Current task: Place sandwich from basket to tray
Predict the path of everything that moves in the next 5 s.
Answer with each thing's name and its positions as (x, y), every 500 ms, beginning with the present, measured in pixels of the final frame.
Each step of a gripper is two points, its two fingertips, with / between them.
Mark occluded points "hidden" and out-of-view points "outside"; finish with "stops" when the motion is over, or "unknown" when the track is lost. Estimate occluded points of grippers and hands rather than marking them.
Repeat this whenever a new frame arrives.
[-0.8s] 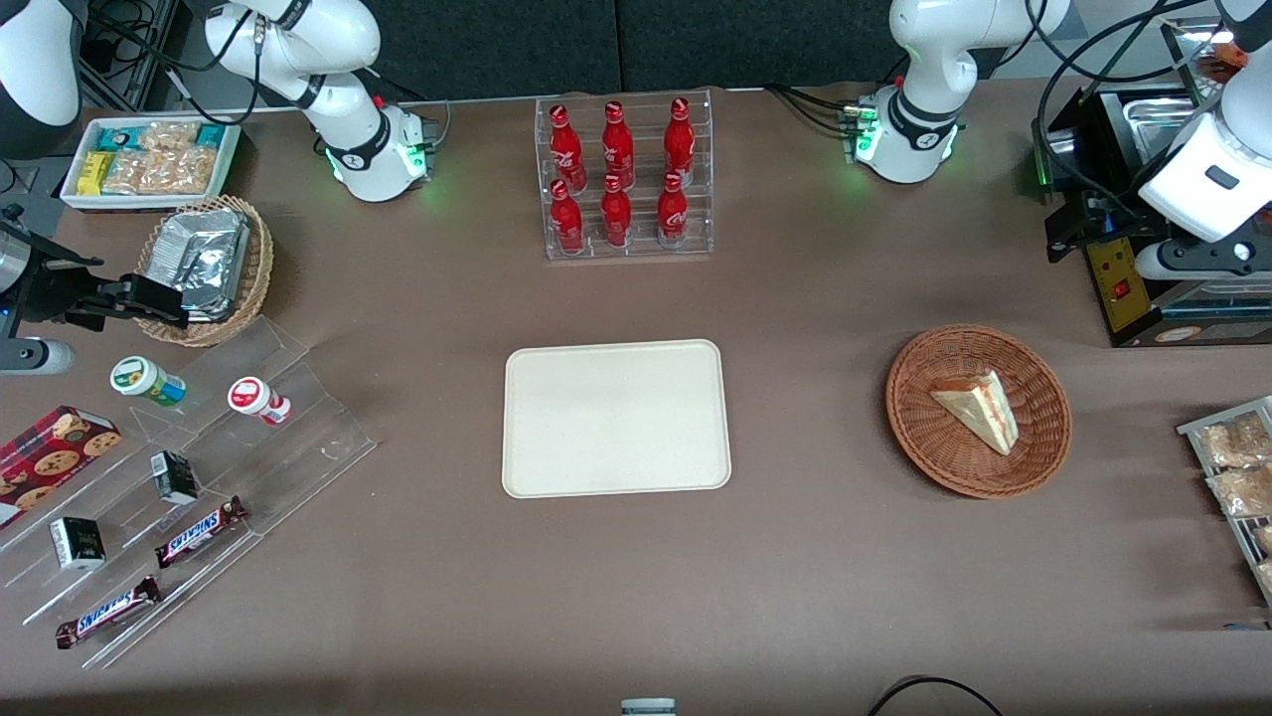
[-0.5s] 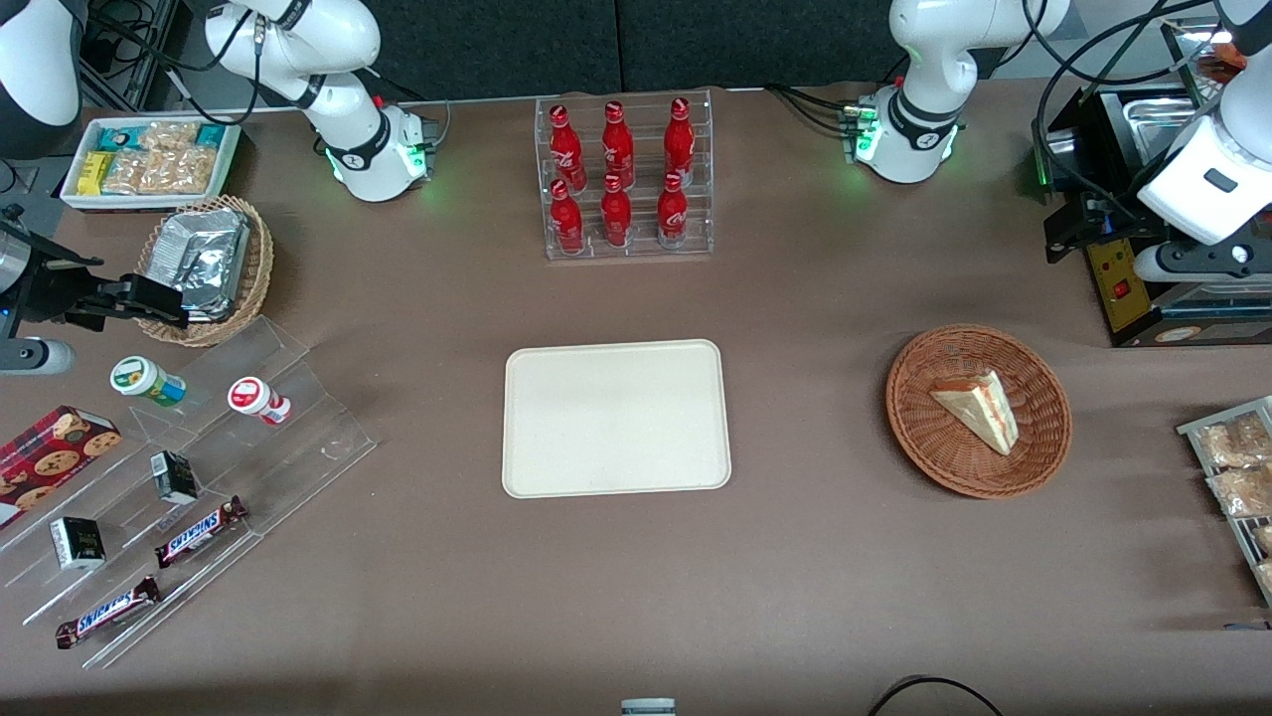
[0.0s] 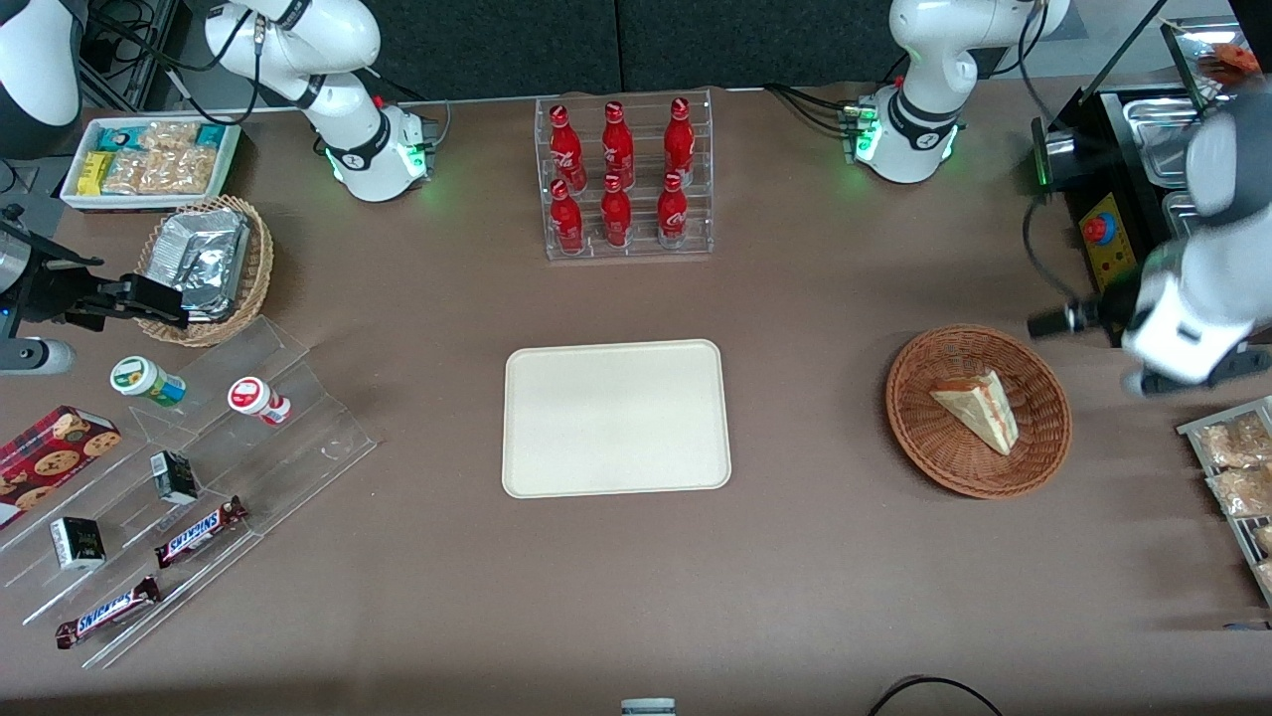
triangular sandwich: (980, 408) (980, 408) (980, 408) (976, 405) (964, 398) hidden hidden hidden (652, 422) stops
gripper: (1035, 331)/(1103, 313) (1000, 404)/(1043, 369) (975, 416)/(1010, 380) (983, 409)/(998, 394) (905, 391)/(915, 383) (728, 362)/(739, 358) (670, 380)/(681, 380) (657, 403)/(667, 404) (653, 412)/(666, 413) (653, 392)/(706, 392) (782, 369)/(848, 368)

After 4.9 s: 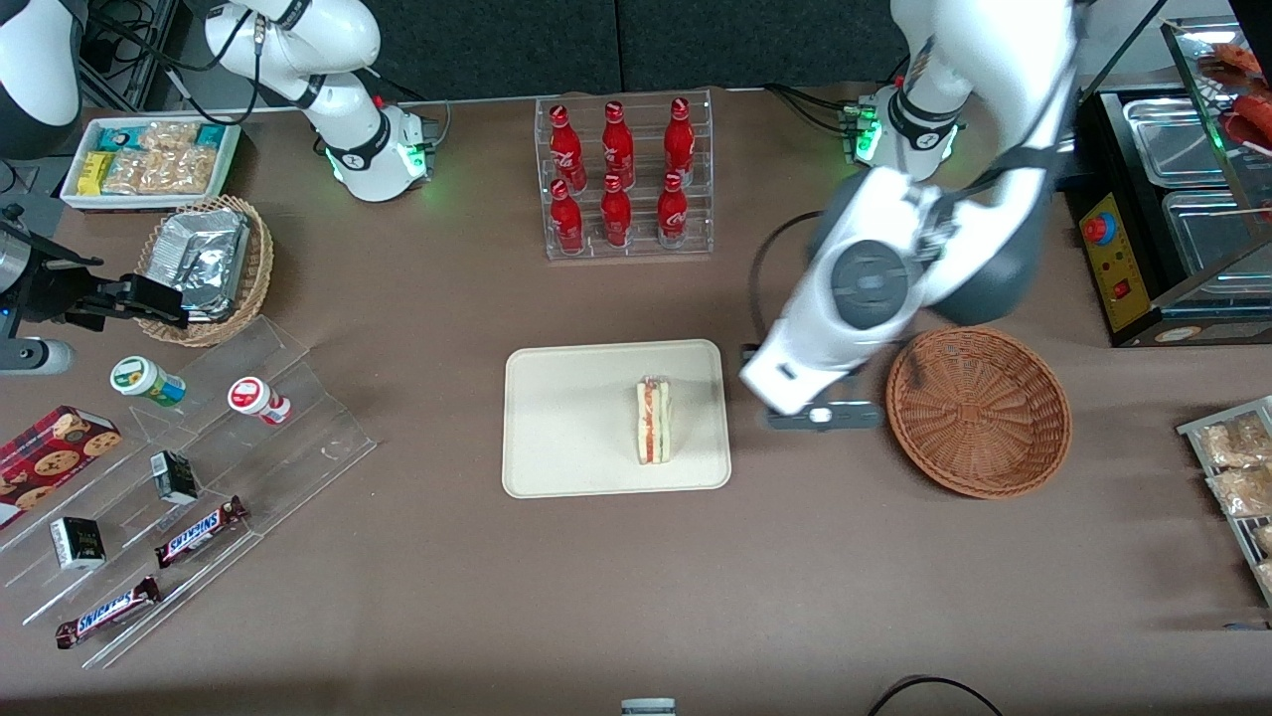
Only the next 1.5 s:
gripper: (753, 374)/(819, 372) (894, 366)/(958, 365) (970, 344)/(1036, 341) (1021, 290)/(1095, 288)

